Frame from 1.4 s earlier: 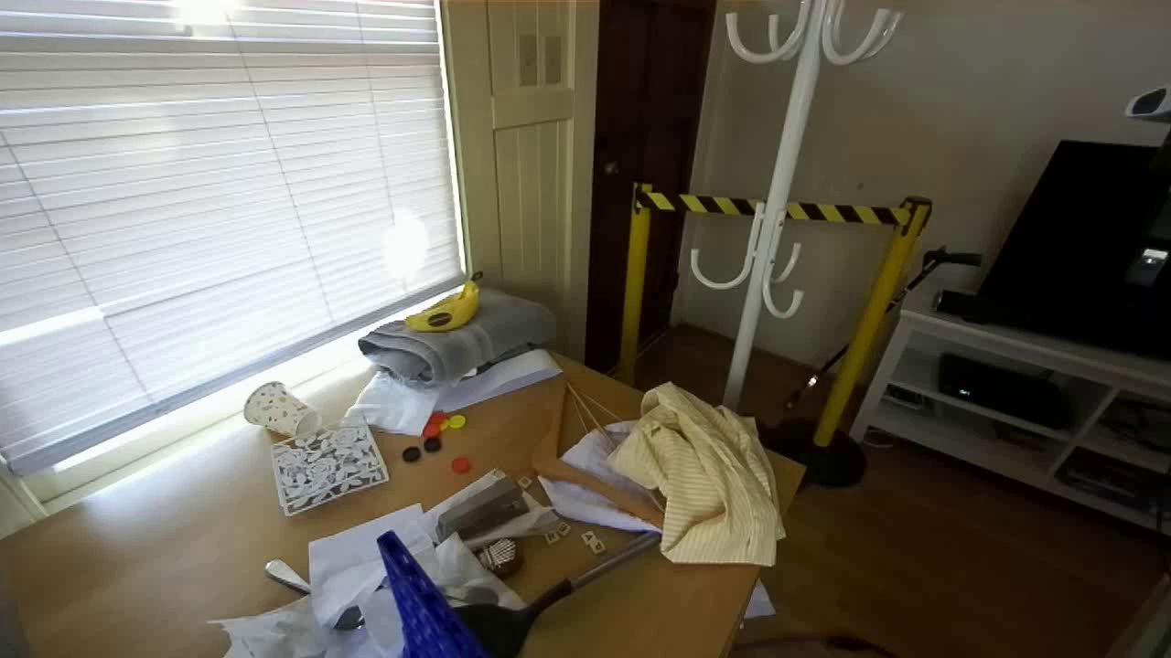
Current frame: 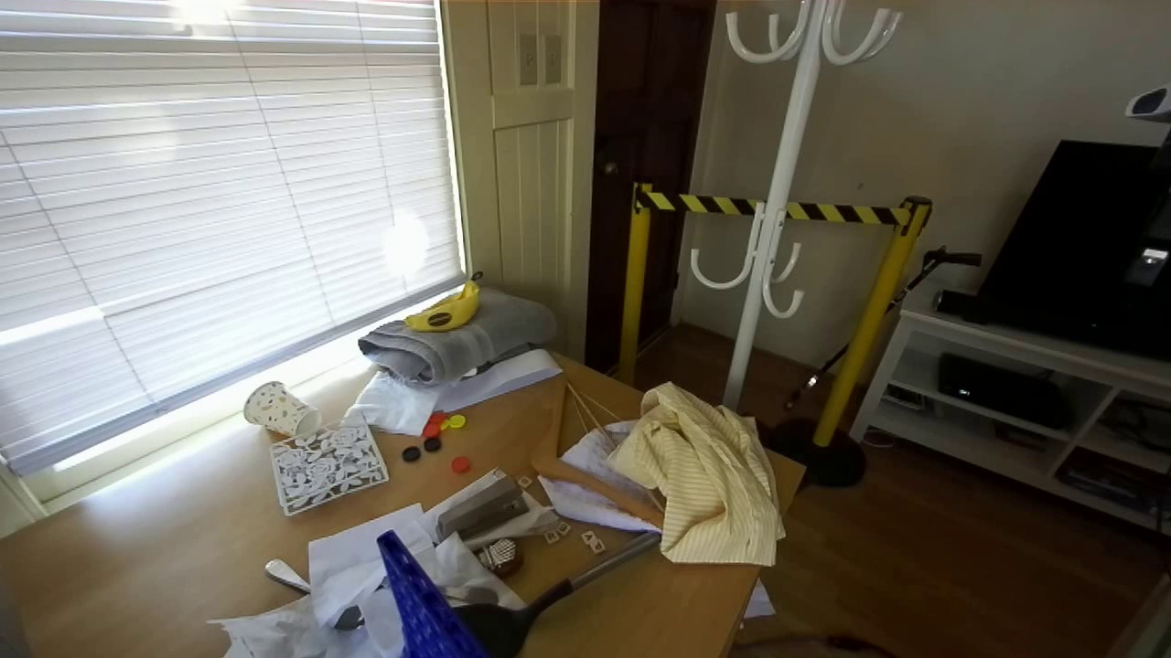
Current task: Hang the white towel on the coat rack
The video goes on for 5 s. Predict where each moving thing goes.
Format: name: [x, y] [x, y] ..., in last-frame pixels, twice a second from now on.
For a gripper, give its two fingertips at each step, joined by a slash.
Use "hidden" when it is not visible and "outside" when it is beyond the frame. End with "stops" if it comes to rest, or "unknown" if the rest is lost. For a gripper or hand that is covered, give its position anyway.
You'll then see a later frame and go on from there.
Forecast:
gripper: [1133, 278]/[1131, 283] [1108, 249]/[1105, 259] [1055, 164]/[1057, 189] [997, 93]/[1006, 130] [994, 67]/[1003, 107] [901, 65]/[906, 97] [743, 72]/[763, 104] [730, 71]/[751, 103] [682, 178]/[701, 197] [653, 240]/[652, 265] [614, 296]/[618, 322]

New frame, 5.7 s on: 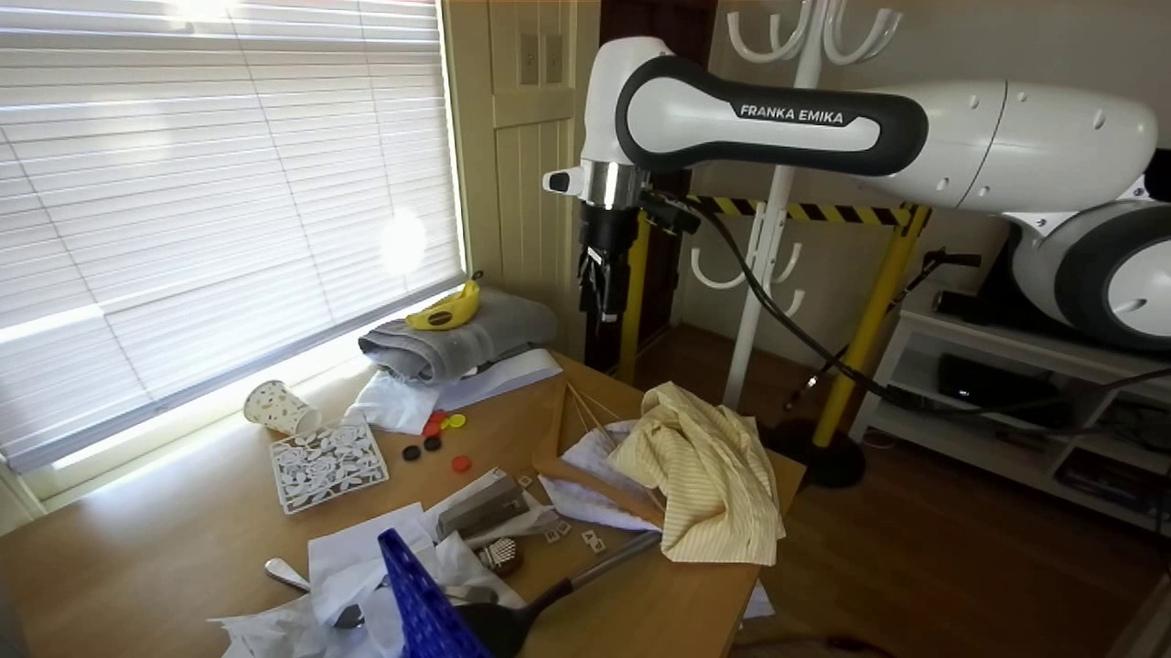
gripper: [588, 311]/[605, 335] [603, 320]/[602, 344] [611, 337]/[598, 360] [632, 334]/[625, 360] [622, 364]/[631, 393] [609, 392]/[622, 421] [600, 402]/[611, 432] [599, 410]/[605, 440] [598, 458]/[581, 491] [609, 453]/[581, 482] [607, 426]/[584, 460]

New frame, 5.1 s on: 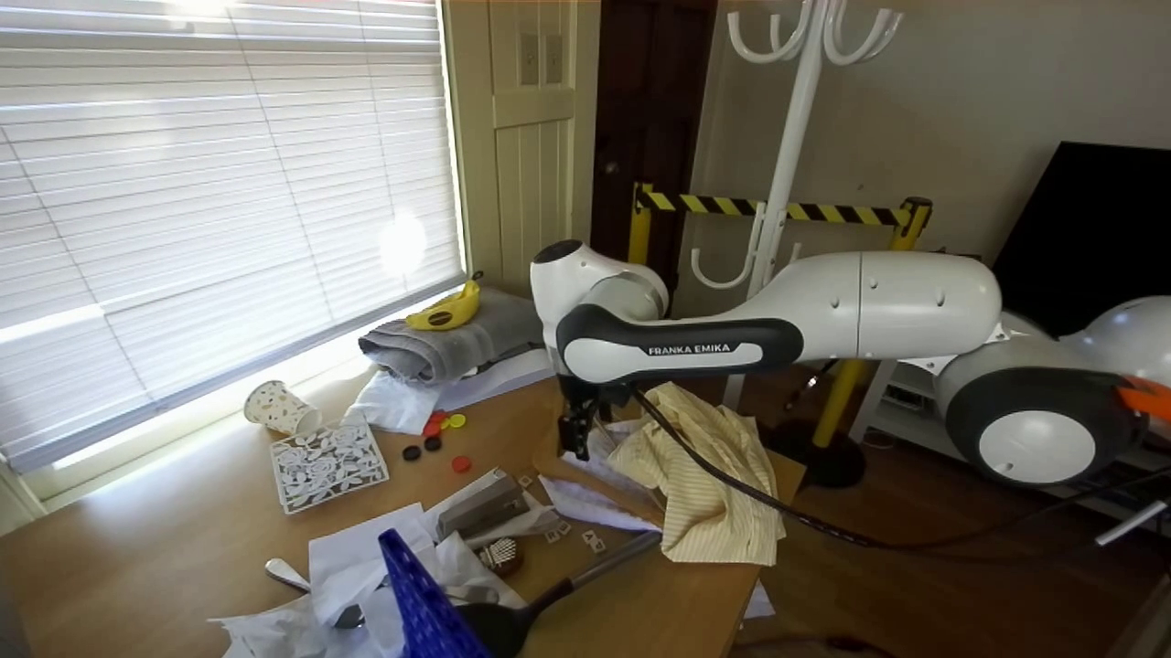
white towel: [600, 479] [600, 479] [600, 479] [600, 480] [600, 481] [600, 481] [600, 481] [595, 478] [585, 473] [539, 448] [552, 448]
yellow striped cloth: [703, 473] [703, 473] [703, 473] [703, 473] [703, 473] [703, 473] [703, 473] [696, 473] [684, 472] [626, 460] [637, 461]
wooden clothes hanger: [585, 455] [585, 455] [585, 455] [585, 455] [585, 455] [585, 455] [585, 455] [581, 453] [573, 450] [528, 438] [537, 439]
gripper: [606, 420]/[585, 456] [591, 416]/[575, 456] [571, 431]/[558, 468] [559, 463]/[543, 496] [565, 460]/[537, 486] [579, 443]/[544, 467] [590, 451]/[566, 479] [582, 458]/[573, 472] [562, 443]/[560, 445] [528, 398]/[525, 401] [565, 437]/[563, 440]

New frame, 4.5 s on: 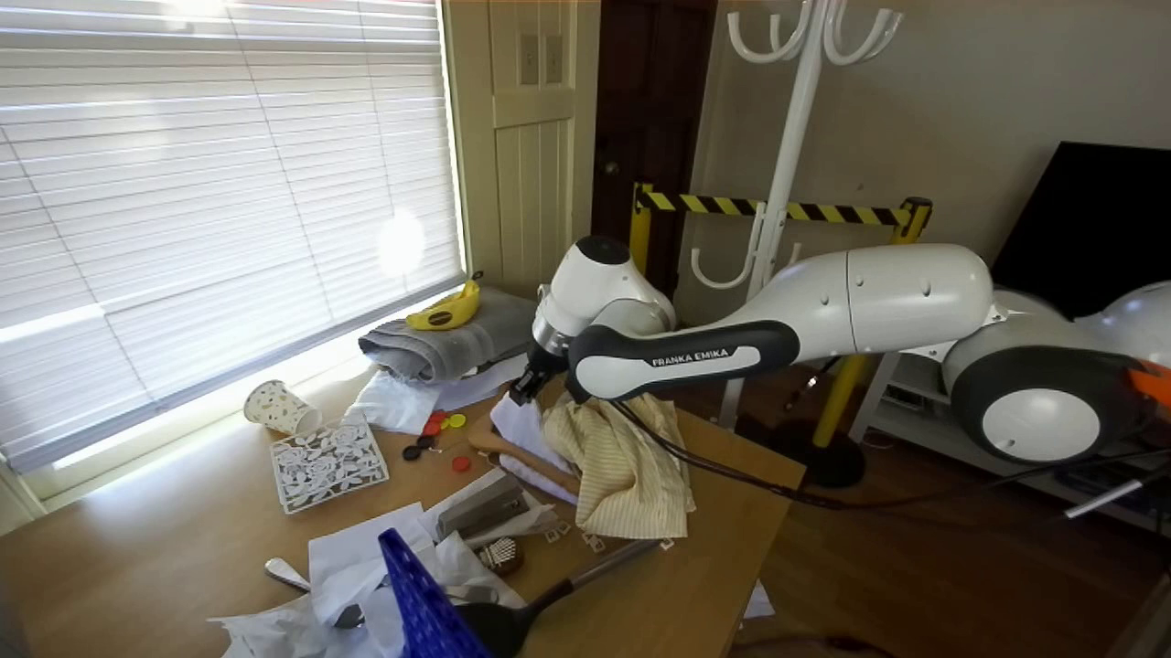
white towel: [536, 446] [553, 448] [570, 450] [589, 444] [618, 409] [647, 373] [661, 380] [674, 379] [708, 374] [736, 357] [813, 312]
yellow striped cloth: [622, 459] [638, 461] [653, 464] [666, 465] [669, 462] [671, 459] [670, 459] [670, 459] [671, 459] [668, 458] [655, 457]
wooden clothes hanger: [525, 437] [538, 439] [551, 441] [562, 442] stops
red plastic disc: [461, 464] [464, 462] [468, 460] [472, 458] [480, 455] [489, 452] stops
gripper: [527, 398]/[524, 401] [569, 441]/[567, 443] [579, 437]/[576, 440] [593, 378]/[589, 380] [645, 303]/[640, 305] [688, 305]/[683, 305] [711, 342]/[706, 343] [724, 340]/[721, 341] [767, 342]/[763, 343] [776, 321]/[772, 322] [821, 261]/[818, 260]

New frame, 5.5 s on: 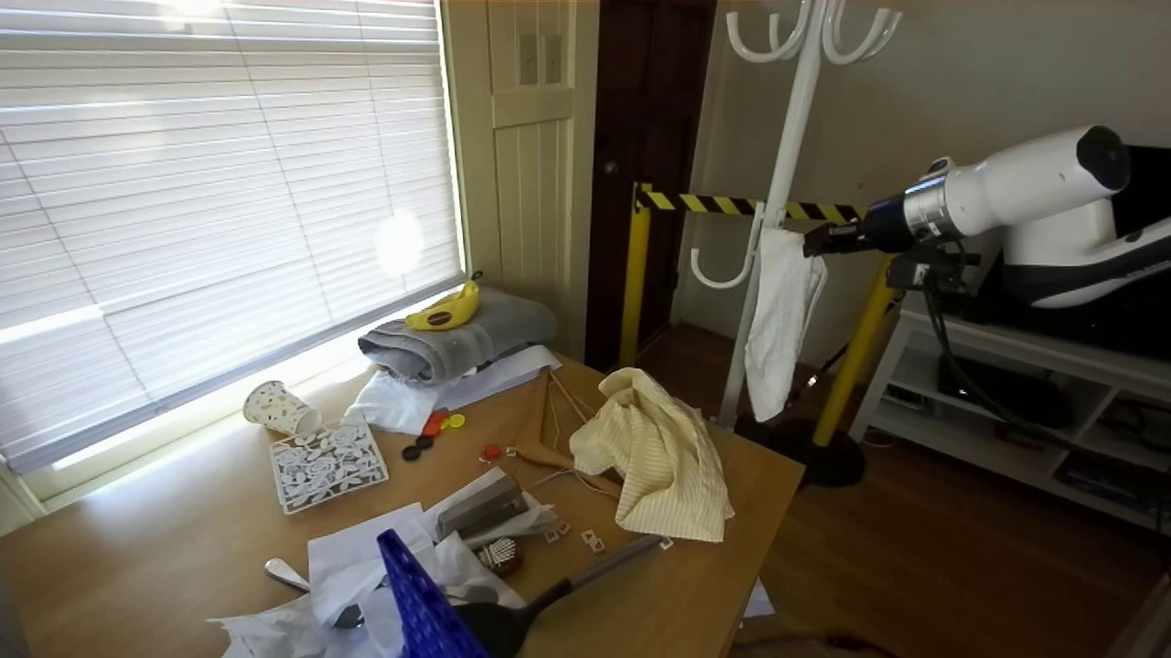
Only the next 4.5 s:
white towel: [778, 320] [773, 335] [770, 346] [774, 341] [772, 337] [765, 326] stops
gripper: [804, 254]/[801, 254] [775, 249]/[772, 248] [786, 285]/[783, 283] [785, 284]/[782, 282] [796, 276]/[793, 274] [828, 285]/[826, 282] [851, 313]/[848, 310] [849, 320]/[831, 302] [857, 296]/[820, 267] [856, 281]/[810, 268]

